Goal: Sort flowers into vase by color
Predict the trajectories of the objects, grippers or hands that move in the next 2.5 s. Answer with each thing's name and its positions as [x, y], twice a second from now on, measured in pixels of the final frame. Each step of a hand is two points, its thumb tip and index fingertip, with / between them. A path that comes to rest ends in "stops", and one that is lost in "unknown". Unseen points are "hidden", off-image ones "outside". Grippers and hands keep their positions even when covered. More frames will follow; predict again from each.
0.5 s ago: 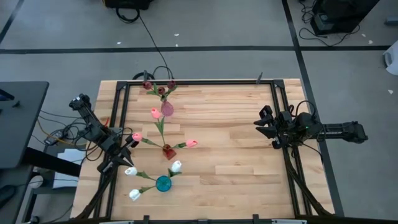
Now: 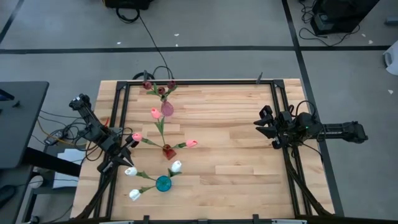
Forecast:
black computer mouse: [4, 196] [5, 194] [4, 194] [3, 199] [4, 203] [6, 204]
human hand: outside outside [0, 187]/[3, 183] [0, 191]/[3, 188] [0, 194]/[7, 192] [0, 195]/[9, 193]

